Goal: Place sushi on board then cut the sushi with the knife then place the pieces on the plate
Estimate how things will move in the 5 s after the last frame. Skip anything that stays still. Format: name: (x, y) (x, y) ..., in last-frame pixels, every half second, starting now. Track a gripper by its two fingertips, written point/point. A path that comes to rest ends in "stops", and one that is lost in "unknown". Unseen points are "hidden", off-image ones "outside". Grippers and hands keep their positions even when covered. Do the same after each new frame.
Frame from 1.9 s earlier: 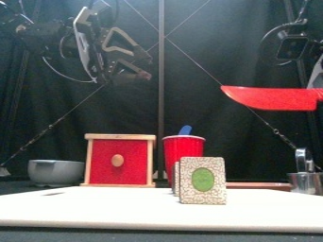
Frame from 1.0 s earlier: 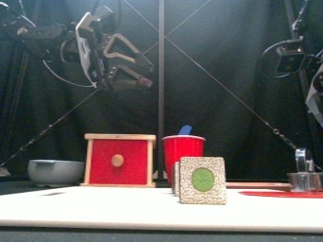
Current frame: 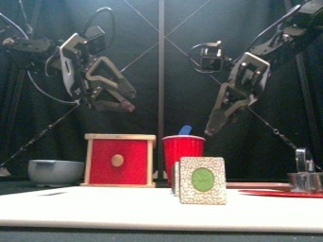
sushi piece with red centre: hidden hidden hidden (198, 157) (224, 148) (233, 166) (230, 179) stops
sushi piece with green centre: (187, 179) (187, 179) (187, 179) (187, 179) (187, 179) (187, 179) (187, 179) (187, 179) (187, 179) (187, 179) (193, 171)
robot's left gripper: (123, 109)/(123, 93) (117, 115)/(116, 101) stops
robot's right gripper: (209, 118)/(205, 129) (187, 136)/(184, 147) (178, 151)/(177, 159) (182, 155)/(181, 160) (223, 127)/(222, 133) (225, 164)/(226, 166) (220, 167)/(222, 170) (215, 117)/(211, 129) (202, 117)/(195, 133) (186, 143)/(181, 154) (181, 164)/(178, 170)

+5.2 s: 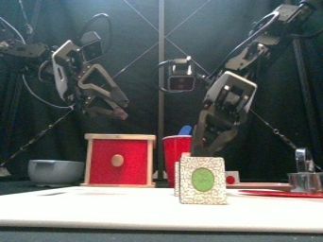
sushi piece with green centre: (196, 167) (235, 156) (250, 171) (253, 178) stops
sushi piece with red centre: (192, 179) (192, 179) (192, 179) (192, 179) (192, 179) (192, 179) (193, 179) (201, 171) (238, 138) (269, 160) (280, 178)
robot's right gripper: (187, 156)/(184, 162) (231, 148)/(229, 153) (245, 171)/(245, 173) (239, 160)/(240, 165) (226, 95)/(215, 111) (207, 114)/(197, 130) (193, 150)/(181, 161) (196, 158)/(189, 164) (233, 131)/(232, 138) (264, 162)/(265, 165) (269, 175)/(271, 178)

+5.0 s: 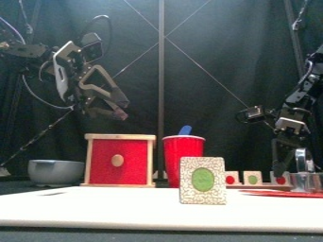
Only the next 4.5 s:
sushi piece with green centre: (202, 180) (202, 180) (202, 180) (202, 180) (210, 162) (218, 145) (227, 135) (238, 152) hidden hidden
robot's right gripper: (269, 174)/(270, 178) (246, 112)/(239, 126) (236, 83)/(221, 110) (214, 110)/(201, 139) (188, 141)/(181, 163) (192, 143)/(186, 157) (218, 126)/(218, 136) (230, 155)/(233, 158) (237, 181)/(243, 183) (223, 140)/(228, 145)

